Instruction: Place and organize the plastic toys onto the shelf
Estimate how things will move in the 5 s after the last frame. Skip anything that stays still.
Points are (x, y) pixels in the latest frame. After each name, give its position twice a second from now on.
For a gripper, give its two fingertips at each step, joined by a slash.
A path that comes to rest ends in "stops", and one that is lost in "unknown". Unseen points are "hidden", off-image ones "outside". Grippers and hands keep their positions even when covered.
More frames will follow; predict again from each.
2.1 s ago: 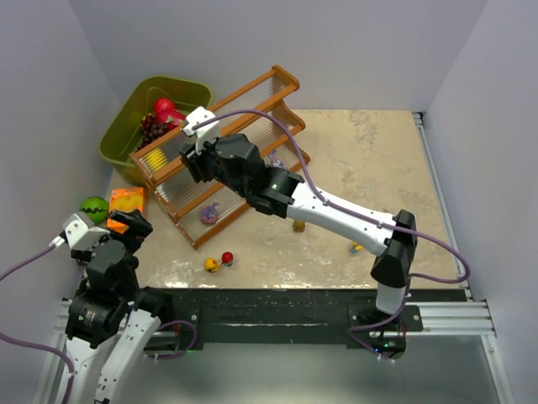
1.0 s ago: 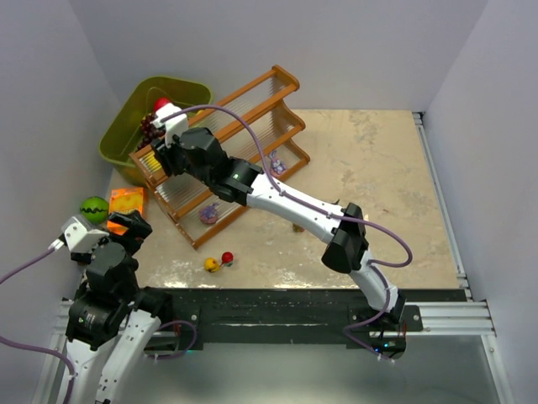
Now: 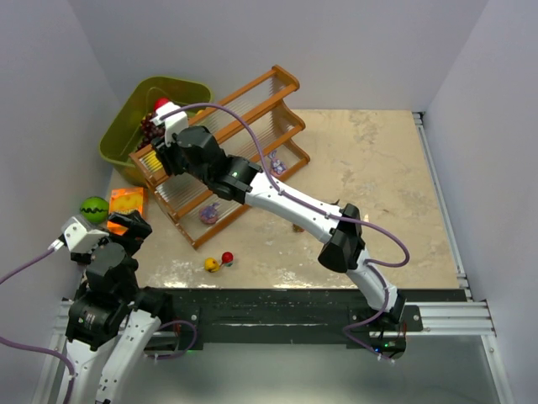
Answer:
black-eared purple figurine: (334, 208) hidden hidden hidden (334, 208) hidden hidden hidden hidden (319, 168) hidden
robot's right gripper: (159, 154)/(170, 146) (154, 157)/(175, 142) (158, 159)/(182, 142) (197, 168)/(222, 150) (291, 200)/(316, 196) (328, 201)/(352, 204) (318, 202)/(345, 202) (319, 206)/(340, 207) (323, 206)/(337, 207) (313, 172)/(327, 174) (271, 145)/(286, 144)

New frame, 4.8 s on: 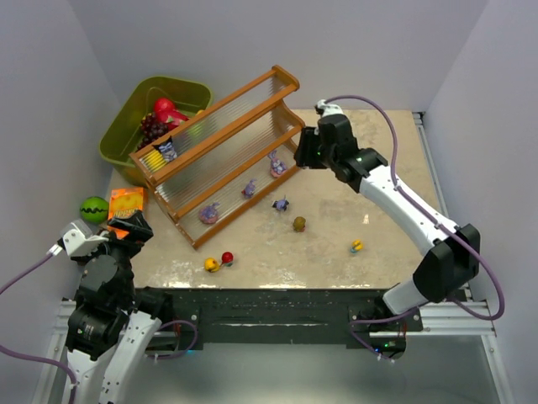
robot's left gripper: (112, 231)/(137, 211) (112, 231)/(137, 211) (112, 231)/(137, 211) (137, 213)/(165, 207) (196, 169)/(219, 190) (219, 135)/(243, 153) (236, 139)/(261, 156) (251, 142)/(267, 154) (255, 139)/(267, 147) (257, 141)/(269, 148) (259, 142)/(269, 149)
robot's right gripper: (296, 156)/(310, 156) (252, 136)/(267, 134) (224, 119)/(240, 118) (231, 127)/(247, 126) (242, 134)/(258, 132) (245, 137)/(260, 135) (251, 135)/(266, 134) (250, 138)/(264, 137) (251, 139)/(264, 138) (253, 140)/(266, 140) (253, 141)/(269, 141)

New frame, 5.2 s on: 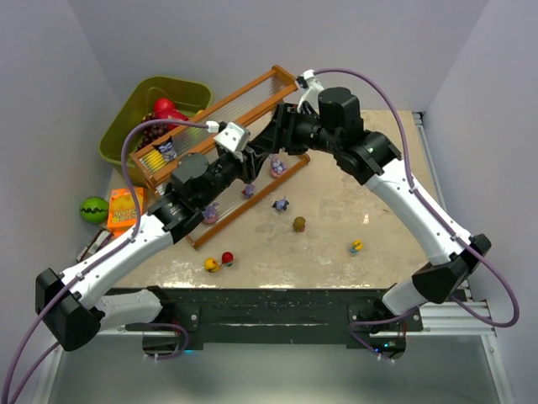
black-eared purple figurine: hidden (259, 141) (247, 121) (242, 98) (258, 83) (269, 73) (274, 73) (275, 77) (274, 78) (272, 77) (268, 77)
robot's left gripper: (257, 143)/(267, 150) (250, 144)/(260, 149) (230, 125)/(240, 129) (235, 104)/(245, 108) (252, 84)/(261, 89) (263, 78)/(271, 82) (267, 76)/(275, 81) (268, 79)/(276, 83) (267, 80)/(276, 84) (266, 80)/(274, 84) (263, 82)/(273, 87)
robot's right gripper: (253, 141)/(270, 141) (274, 123)/(291, 125) (302, 157)/(319, 154) (294, 183)/(309, 178) (292, 198)/(306, 194) (291, 202)/(305, 198) stops

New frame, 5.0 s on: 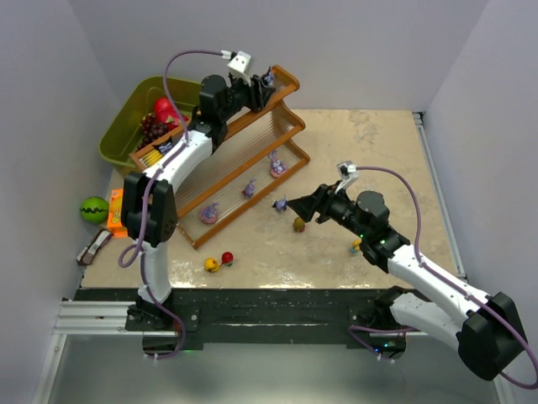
small purple and black figurine: (281, 205) (281, 205) (281, 205) (281, 205) (281, 205) (281, 205) (281, 205) (280, 205) (282, 198) (280, 165) (257, 139)
robot's left gripper: (263, 82)/(273, 87) (261, 82)/(274, 89) (256, 84)/(274, 94) (245, 72)/(267, 86) (203, 105)/(230, 117) (162, 177)/(189, 183) (133, 211)/(160, 210) (127, 220)/(154, 215) (130, 214)/(158, 211) (147, 211)/(174, 209) (147, 212)/(175, 210)
robot's right gripper: (288, 202)/(300, 198) (288, 202)/(300, 199) (288, 203)/(300, 200) (290, 202)/(306, 202) (286, 188)/(302, 190) (283, 200)/(297, 201) (280, 201)/(292, 205) (279, 203)/(286, 205) (280, 197)/(288, 199) (283, 163)/(291, 166) (260, 135)/(268, 139)

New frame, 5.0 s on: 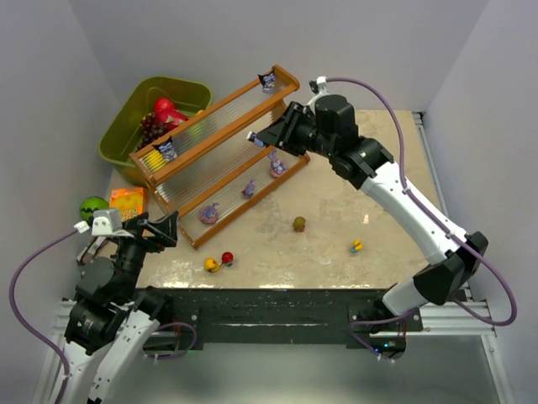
small purple and black figurine: (256, 139) (240, 130) (231, 129) (228, 126) (225, 124) (222, 121) (220, 119) stops
robot's right gripper: (260, 135)/(268, 139) (242, 123)/(250, 127) (228, 124)/(235, 130) (227, 106)/(235, 113) (226, 117)/(234, 123) (225, 117)/(233, 124) (222, 115)/(229, 121) stops

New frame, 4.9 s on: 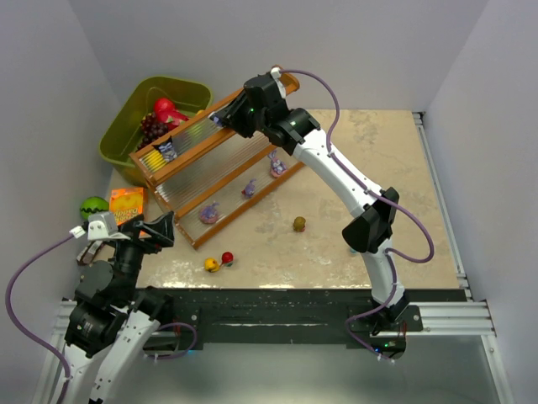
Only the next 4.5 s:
robot's right gripper: (219, 115)/(227, 122) (214, 113)/(223, 122) (212, 110)/(222, 121) (214, 108)/(225, 119) (219, 106)/(228, 107) (216, 108)/(232, 104) (214, 107)/(227, 103) (213, 107)/(224, 104) (216, 107)/(224, 106) (223, 105)/(224, 105)

